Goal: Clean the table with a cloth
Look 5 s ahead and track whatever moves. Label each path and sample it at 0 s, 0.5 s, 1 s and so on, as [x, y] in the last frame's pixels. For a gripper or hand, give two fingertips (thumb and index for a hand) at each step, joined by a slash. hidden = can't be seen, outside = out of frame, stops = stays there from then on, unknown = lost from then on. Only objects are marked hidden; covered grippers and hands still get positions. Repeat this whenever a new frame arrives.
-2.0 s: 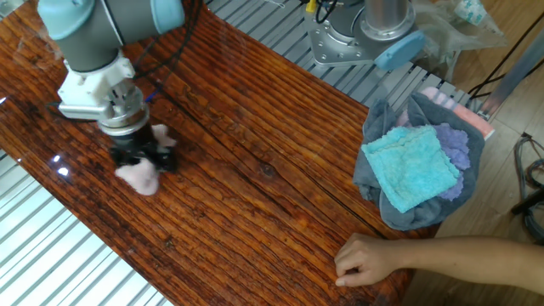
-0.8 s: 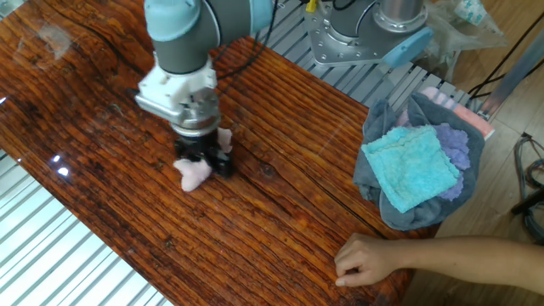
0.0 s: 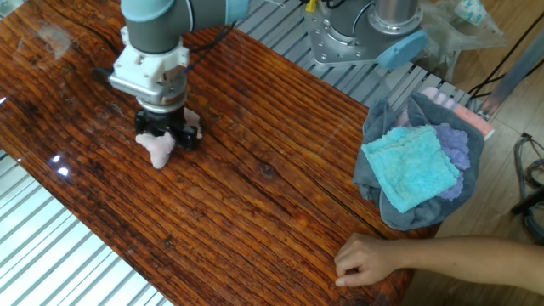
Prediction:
pink cloth: [167, 139] [186, 136] [202, 142] [216, 148] [228, 152] [251, 154] [280, 162] [289, 170] [274, 167] [261, 164] [245, 160]
human hand: [337, 283]/[340, 275] [337, 283]/[340, 275] [337, 283]/[340, 275] [337, 283]/[340, 275] [337, 283]/[340, 275] [337, 283]/[340, 275] [337, 283]/[340, 275] [333, 279]/[331, 268] [325, 268]/[308, 253] [323, 264]/[299, 248] [334, 282]/[323, 273]
gripper: [170, 148]/[169, 148] [192, 148]/[192, 147] [212, 154]/[212, 153] [213, 161]/[213, 161] [234, 159]/[233, 159] [262, 161]/[262, 161] [289, 172]/[289, 172] [303, 182]/[303, 182] [283, 180]/[282, 179] [249, 170]/[248, 170] [238, 168]/[238, 168]

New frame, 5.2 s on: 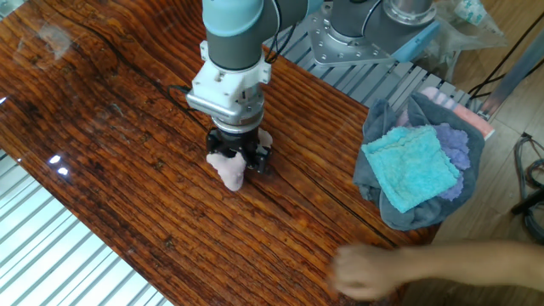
pink cloth: [238, 159] [247, 173] [259, 190] [262, 197] [259, 198] [270, 204] [280, 221] [262, 216] [243, 212] [232, 203] [239, 189]
human hand: [338, 289]/[333, 283] [341, 291]/[335, 287] [344, 293]/[338, 292] stops
gripper: [238, 168]/[238, 167] [241, 171]/[241, 171] [257, 198]/[256, 198] [267, 215]/[266, 215] [259, 206]/[258, 206] [271, 209]/[270, 209] [282, 232]/[282, 231] [267, 239]/[267, 239] [239, 225]/[239, 225] [224, 209]/[223, 209] [238, 195]/[238, 194]

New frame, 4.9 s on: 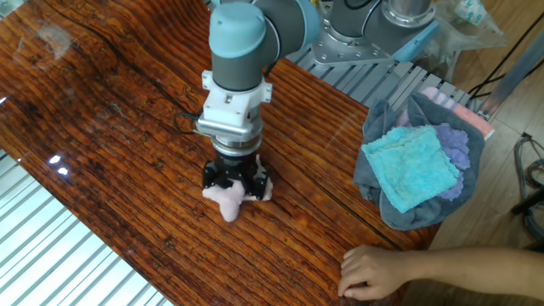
pink cloth: [238, 190] [241, 186] [245, 193] [250, 201] [275, 220] [284, 229] [267, 224] [258, 200] [262, 199] [258, 193] [258, 195]
human hand: [345, 294]/[339, 294] [345, 294]/[339, 294] [345, 294]/[339, 294] [345, 294]/[339, 294] [346, 295]/[341, 295] [346, 285]/[347, 281] [351, 299]/[354, 291] [346, 299]/[349, 291] stops
gripper: [235, 197]/[235, 197] [241, 191]/[241, 191] [242, 214]/[242, 214] [254, 220]/[253, 220] [272, 237]/[271, 237] [282, 242]/[281, 242] [259, 225]/[258, 225] [254, 205]/[253, 204] [263, 202]/[244, 192] [256, 196]/[232, 183] [256, 188]/[232, 176]

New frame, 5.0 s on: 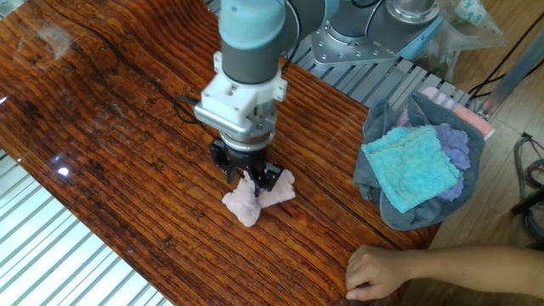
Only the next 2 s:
gripper: [256, 191]/[232, 178] [248, 175]/[234, 168] [229, 161]/[227, 160] [216, 188]/[213, 186] [216, 187]/[213, 185]

